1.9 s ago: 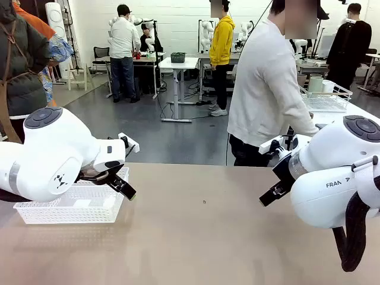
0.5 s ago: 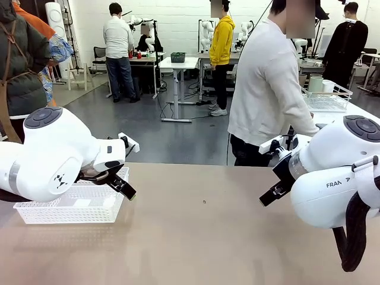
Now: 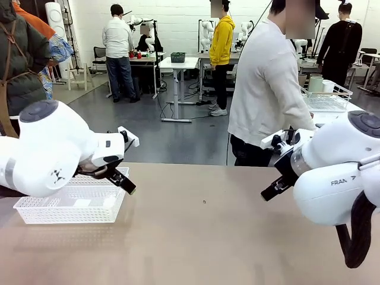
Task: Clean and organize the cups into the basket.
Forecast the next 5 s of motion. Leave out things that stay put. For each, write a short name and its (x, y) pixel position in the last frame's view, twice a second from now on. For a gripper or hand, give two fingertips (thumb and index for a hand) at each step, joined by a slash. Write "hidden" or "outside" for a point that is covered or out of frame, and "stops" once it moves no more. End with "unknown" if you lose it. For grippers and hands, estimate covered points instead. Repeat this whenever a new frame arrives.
brown cup: (300, 85) (300, 85) hidden hidden (304, 64) hidden hidden (307, 59) (315, 68) (322, 75) (322, 78)
blue cloth: (332, 129) hidden (332, 129) (327, 100) (321, 72) (320, 66) (323, 76) (328, 79) (322, 85) (318, 92) (320, 95)
hand on the left: outside outside outside outside (335, 56)/(343, 52) (333, 64)/(340, 60) (328, 76)/(335, 74) (328, 80)/(335, 77) (323, 80)/(330, 76) (320, 83)/(326, 79) (322, 87)/(328, 84)
hand on the right: (310, 113)/(313, 116) outside (306, 116)/(312, 118) (306, 89)/(313, 88) (306, 63)/(313, 58) outside outside (303, 46)/(308, 43) (313, 60)/(325, 61) (319, 72)/(335, 74) (314, 76)/(326, 72)
robot's left gripper: (132, 193)/(113, 179) (109, 175)/(92, 157) (83, 171)/(67, 151) (92, 170)/(78, 157) (58, 122)/(64, 140) (18, 118)/(29, 149) outside outside stops
robot's right gripper: (284, 184)/(264, 198) (308, 166)/(285, 183) (344, 166)/(318, 188) (328, 167)/(305, 185) (327, 165)/(324, 163) (357, 177)/(377, 155) outside outside stops

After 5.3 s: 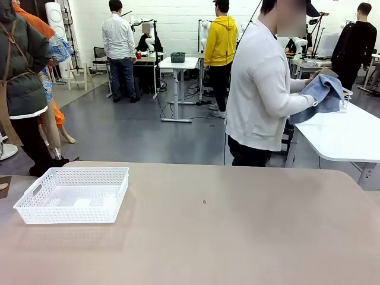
brown cup: (323, 80) hidden hidden hidden hidden (336, 78) (337, 85) (330, 104) (297, 166) (279, 206) (278, 213)
blue cloth: (321, 97) (329, 88) (317, 102) (319, 100) (322, 93) (330, 97) (338, 120) (338, 131) stops
hand on the left: (322, 90)/(329, 87) (324, 84)/(331, 83) (315, 89)/(318, 91) (316, 87)/(321, 89) (320, 85)/(326, 84) (330, 90)/(336, 90) (340, 102)/(346, 107) (327, 110)/(335, 113) (292, 165)/(292, 183) (272, 204)/(264, 228) (301, 178)/(300, 194)
hand on the right: (311, 78)/(321, 71) (313, 77)/(321, 73) (315, 80)/(322, 82) (313, 79)/(321, 79) (314, 79)/(322, 78) outside (326, 89)/(335, 82) (326, 97)/(336, 102) (327, 115)/(342, 115) (325, 121)/(342, 119) (323, 119)/(335, 117)

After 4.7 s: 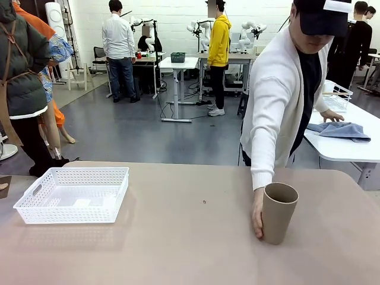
blue cloth: (338, 131) (338, 131) (337, 121) (326, 85) (327, 90) (330, 90) (329, 83) (319, 87) (315, 98) (310, 101) (308, 106)
hand on the left: (271, 213)/(261, 236) (321, 156)/(325, 166) (337, 115)/(341, 117) (347, 74)/(353, 73) (334, 84)/(340, 83) (328, 86)/(335, 86) (329, 79)/(334, 76) (320, 82)/(325, 80) (318, 88)/(323, 88) (316, 93)/(319, 95) (314, 96)/(317, 100)
hand on the right: (325, 122)/(343, 120) (321, 118)/(330, 115) outside (317, 67)/(325, 62) (315, 76)/(323, 72) (317, 77)/(325, 68) (319, 71)/(332, 59) outside (313, 83)/(322, 80) outside (309, 90)/(317, 88)
robot's left gripper: outside outside outside (1, 170)/outside (6, 175)/outside (8, 173)/outside (23, 168)/outside (30, 170)/(0, 174) stops
robot's right gripper: outside outside outside (368, 210)/outside (370, 218)/outside (367, 229)/outside (339, 251)/(375, 281) (322, 230)/(341, 257) (318, 218)/(331, 242) stops

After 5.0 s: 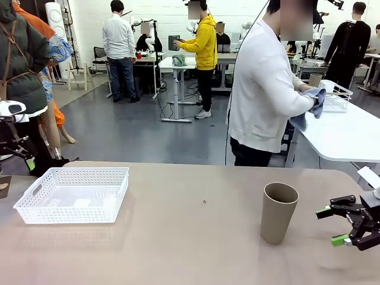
brown cup: (278, 213) (278, 213) (278, 213) (278, 213) (278, 213) (278, 213) (278, 212) (276, 211) (275, 210) (274, 210) (272, 208)
blue cloth: (308, 106) (311, 106) (311, 102) (326, 91) (324, 88) (322, 93) (322, 96) (324, 97) (325, 99) (326, 98) (323, 97)
pale green cup: hidden hidden (309, 91) hidden (325, 74) (324, 79) (325, 82) stops
hand on the left: (314, 96)/(317, 100) (316, 94)/(319, 98) (313, 90)/(318, 93) (321, 84)/(329, 82) (323, 84)/(331, 81) (321, 89)/(329, 86) (322, 90)/(330, 87) stops
hand on the right: (309, 90)/(317, 88) (309, 90)/(317, 87) outside (313, 77)/(321, 74) (314, 74)/(322, 67) (313, 77)/(321, 70) (313, 80)/(322, 73) (313, 82)/(323, 75) (313, 84)/(324, 77) (313, 84)/(324, 77) (311, 87)/(319, 81)
robot's left gripper: (31, 169)/(1, 173) (32, 171)/(2, 175) (46, 185)/(19, 187) (48, 187)/(21, 189) (47, 190)/(21, 190) (46, 192)/(21, 192) (47, 195)/(22, 194) (46, 196)/(21, 195) (46, 196)/(21, 195) (46, 196)/(21, 195) (44, 199)/(19, 198)
robot's right gripper: (318, 217)/(331, 242) (317, 215)/(329, 239) (314, 209)/(322, 231) (305, 211)/(312, 233) (302, 207)/(307, 229) (286, 217)/(292, 239) (278, 215)/(283, 235) (271, 218)/(276, 238) (271, 218)/(276, 238) (266, 216)/(272, 236) (262, 211)/(268, 231)

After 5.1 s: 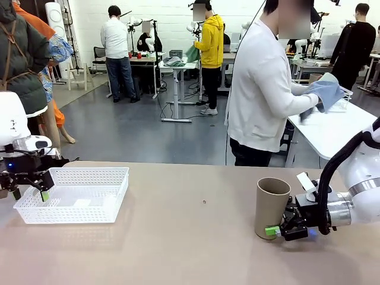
white plastic basket: (75, 196) (75, 196) (75, 196) (78, 196) (82, 197) (101, 197) (131, 197) (161, 198) (181, 196) (193, 194) (199, 194)
brown cup: (271, 208) (268, 204) (268, 204) (267, 206) (266, 208) (277, 191) (295, 162) (314, 132) (321, 121) stops
blue cloth: (322, 97) (318, 96) (316, 97) (315, 99) (313, 102) hidden hidden hidden hidden (322, 84) (321, 86)
robot's left gripper: (44, 200)/(19, 200) (40, 202)/(27, 202) (40, 202)/(29, 202) (36, 202)/(34, 202) (39, 202)/(38, 202) (65, 201)/(63, 201) (94, 199)/(93, 199) (123, 200)/(121, 200) (153, 205)/(152, 205) (158, 201)/(156, 200) (159, 200)/(157, 200)
robot's right gripper: (261, 211)/(266, 231) (256, 211)/(259, 222) (255, 211)/(258, 221) (255, 212)/(257, 220) (254, 212)/(258, 230) (262, 194)/(263, 210) (287, 147)/(283, 160) (305, 133)/(299, 144) (308, 132)/(302, 142) stops

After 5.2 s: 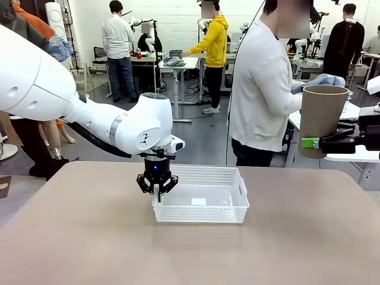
brown cup: (321, 121) (254, 123) (220, 162) (214, 176) (215, 183) (216, 189) (217, 196) (217, 201) stops
blue cloth: (321, 87) hidden hidden hidden hidden hidden hidden (319, 107) (326, 100) (333, 104) (349, 132)
pale green cup: hidden hidden hidden hidden hidden hidden hidden hidden (330, 86) (325, 86) (324, 94)
hand on the left: outside outside outside outside outside outside outside outside (328, 93)/(338, 91) (334, 105)/(342, 107) (345, 129)/(349, 137)
hand on the right: outside outside outside outside outside outside outside outside (316, 85)/(327, 78) (313, 84)/(322, 82) (324, 86)/(330, 102)
robot's right gripper: (308, 132)/(302, 143) (257, 133)/(250, 147) (227, 170)/(225, 186) (221, 182)/(223, 198) (222, 186)/(227, 201) (223, 191)/(228, 208) (223, 188)/(227, 206) (228, 148)/(229, 166) (325, 136)/(328, 156) outside (378, 173)/outside

